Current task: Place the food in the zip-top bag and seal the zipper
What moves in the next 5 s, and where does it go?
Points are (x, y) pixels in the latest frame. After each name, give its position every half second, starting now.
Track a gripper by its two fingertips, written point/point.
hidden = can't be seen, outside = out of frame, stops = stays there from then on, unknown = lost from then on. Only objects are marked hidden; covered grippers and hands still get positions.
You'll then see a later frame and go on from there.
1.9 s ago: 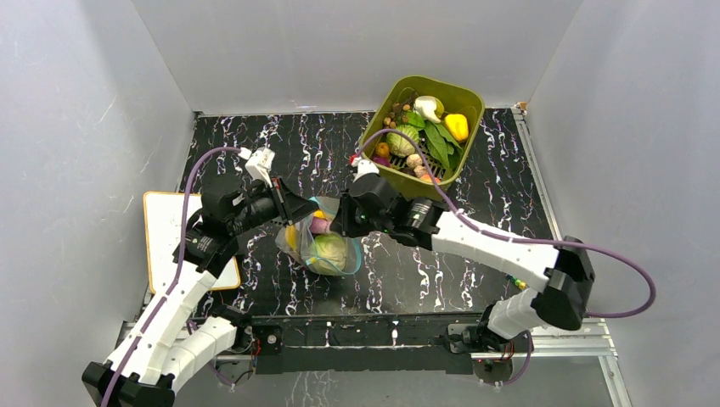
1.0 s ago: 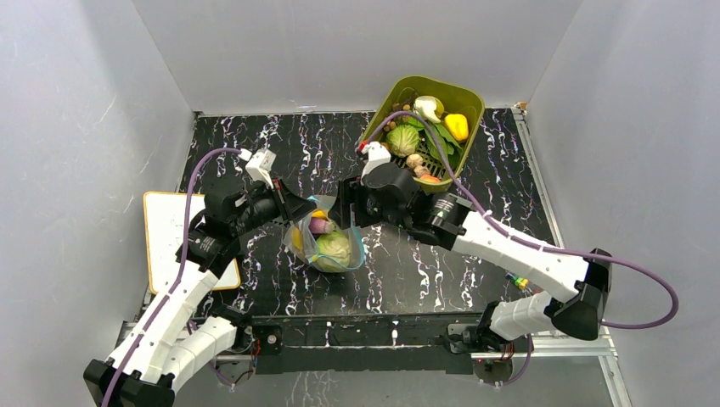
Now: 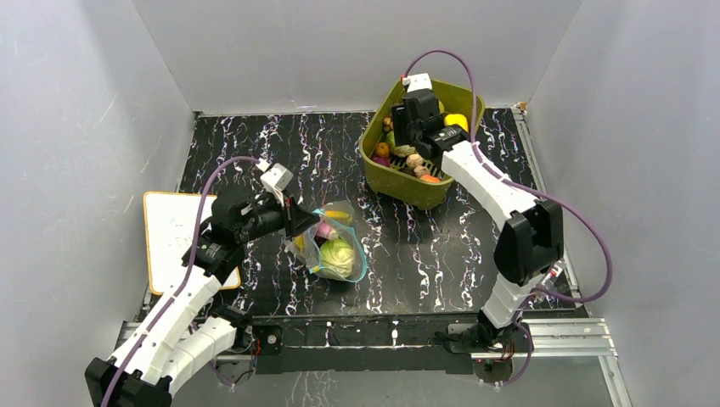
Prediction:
white mushroom: hidden hidden hidden hidden hidden hidden (438, 110) (443, 120) (426, 131) (380, 159) (342, 210)
bunch of small brown fruits: (396, 115) (396, 115) (396, 115) (396, 115) (396, 115) (398, 116) (409, 127) (424, 151) (418, 163) stops
robot's left gripper: (320, 217)/(320, 217) (318, 220)/(318, 220) (318, 220)/(318, 220) (318, 221)/(318, 221) (318, 220)/(318, 220) (316, 221)/(316, 221) (316, 219)/(316, 219) (315, 209)/(315, 209) (314, 206)/(314, 206) (316, 202)/(316, 202) (317, 199)/(317, 199)
robot's right gripper: (402, 131)/(421, 128) (421, 117)/(437, 112) (425, 116)/(435, 110) (427, 115)/(434, 111) (430, 114)/(433, 112) (437, 106)/(440, 105) (446, 119)/(449, 118) (454, 135)/(457, 134) (430, 138)/(433, 138) (373, 186)/(375, 185) (341, 238)/(343, 236)

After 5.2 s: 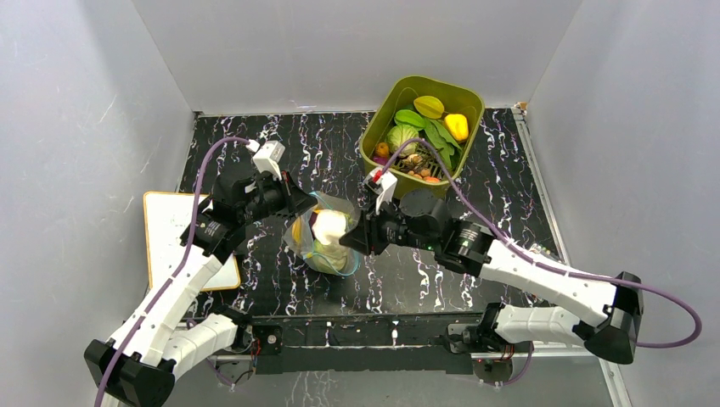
white mushroom: (331, 227) (327, 222) (322, 213) (319, 221) (318, 223) (320, 229) stops
purple and white vegetable: hidden (307, 233) (300, 242) hidden hidden hidden (339, 235) stops
yellow banana: (307, 223) (298, 226) (290, 256) (295, 246) (299, 238) (309, 232) (316, 228) stops
robot's left gripper: (317, 199)/(317, 199) (316, 198)/(316, 198) (316, 202)/(316, 202) (317, 202)/(317, 202) (316, 201)/(316, 201) (315, 205)/(315, 205) (321, 215)/(321, 215) stops
robot's right gripper: (341, 239)/(342, 237) (337, 231)/(339, 229) (327, 225)/(330, 224) (317, 236)/(320, 234) (320, 237)/(332, 227) (335, 207)/(351, 196) (375, 157)/(394, 152) (406, 126)/(426, 123) (404, 115)/(429, 107) (397, 120)/(420, 109) (397, 116)/(416, 106)

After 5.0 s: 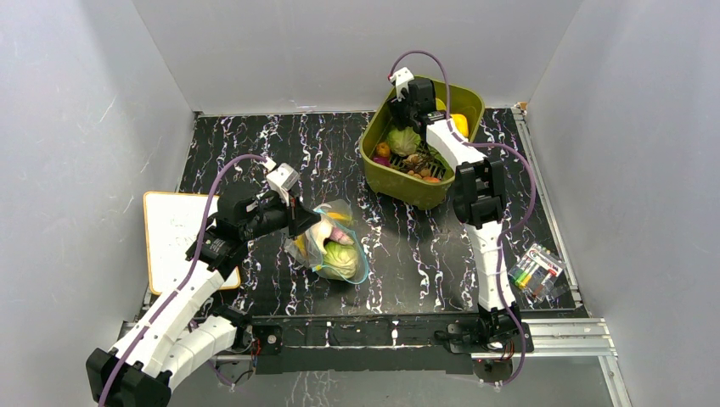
bright green leaf: hidden hidden hidden (430, 142) (437, 152) (427, 155) (393, 184) (351, 227) (336, 243) (333, 237) (336, 236)
robot's left gripper: (321, 217)/(321, 217) (321, 216)/(321, 216) (320, 216)/(320, 216) (318, 217)/(318, 217) (318, 217)/(318, 217) (322, 210)/(322, 210) (324, 204)/(324, 204) stops
robot's right gripper: (400, 115)/(413, 107) (404, 112)/(415, 106) (412, 111)/(423, 106) (423, 114)/(433, 110) (427, 125)/(438, 122) (414, 140)/(424, 136) (376, 182)/(383, 177) (337, 223)/(343, 217) (326, 233)/(334, 227) (320, 223)/(328, 217) (322, 228)/(341, 214)

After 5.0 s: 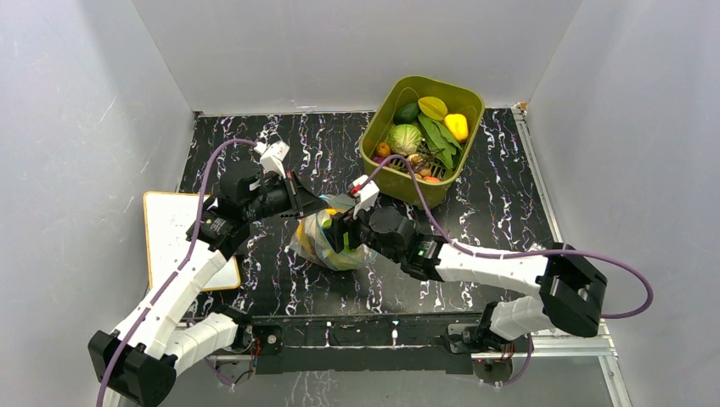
clear zip-top bag with blue zipper: (330, 234) (333, 235) (333, 235) (336, 236) (339, 237) (342, 236) (346, 230) stops
yellow banana: (314, 227) (315, 228) (315, 228) hidden hidden hidden hidden hidden hidden hidden (324, 238)
robot's left gripper: (328, 204)/(328, 204) (328, 204)/(328, 204) (328, 203)/(328, 203) (328, 203)/(328, 203) (328, 201)/(328, 201) (339, 207)/(339, 207) (333, 205)/(341, 211) (306, 208)/(314, 226) (311, 227)/(318, 241) (321, 219)/(327, 234) (327, 226)/(328, 229)
robot's right gripper: (322, 229)/(338, 217) (336, 238)/(349, 222) (348, 264)/(353, 254) (349, 269)/(353, 260) (347, 262)/(347, 262) (340, 257)/(340, 257) (341, 250)/(341, 250) stops

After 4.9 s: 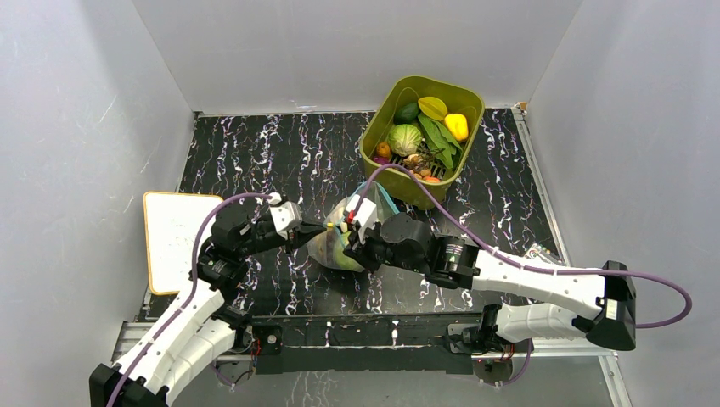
clear zip-top bag with blue zipper: (350, 229) (350, 229) (351, 229) (350, 234) (349, 241) (349, 246) (350, 250) (350, 252) (347, 256) stops
pale green cabbage: (350, 252) (350, 252) (350, 252) (350, 256) (351, 261) (351, 264) (350, 266) (350, 267) (350, 270) stops
purple and white vegetable: (327, 250) (327, 250) (327, 250) (327, 253) (326, 257) (326, 259) (325, 261) stops
yellow banana: (324, 238) (324, 238) (324, 238) (323, 244) (321, 251) (321, 254) hidden hidden (314, 262) stops
robot's left gripper: (327, 228)/(327, 228) (327, 230)/(327, 231) (329, 230)/(330, 231) (329, 236)/(329, 236) (330, 240)/(330, 240) (330, 242)/(330, 242) (329, 241)/(329, 243) (333, 244)/(333, 244) (332, 245)/(332, 245) (332, 243)/(332, 243) (334, 236)/(335, 246)
robot's right gripper: (342, 251)/(342, 251) (344, 250)/(344, 250) (344, 251)/(344, 251) (337, 250)/(344, 238) (331, 246)/(335, 233) (327, 245)/(328, 240) (330, 242)/(330, 241) (330, 245)/(330, 245) (334, 245)/(334, 245) (340, 244)/(340, 243) (342, 249)/(342, 249)

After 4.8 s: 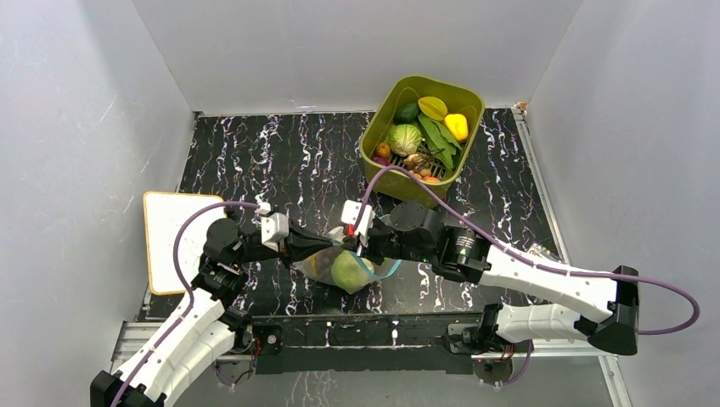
clear zip-top bag with blue zipper: (345, 257) (347, 262) (347, 261) (348, 261) (348, 262) (348, 263) (350, 265) (354, 268) stops
white mushroom: (338, 238) (338, 241) (339, 240) (341, 240) (341, 240) (342, 241) (346, 242) stops
pale green cabbage: (351, 272) (351, 276) (354, 276) stops
purple and white vegetable: (324, 266) (326, 268) (330, 268) (333, 268) stops

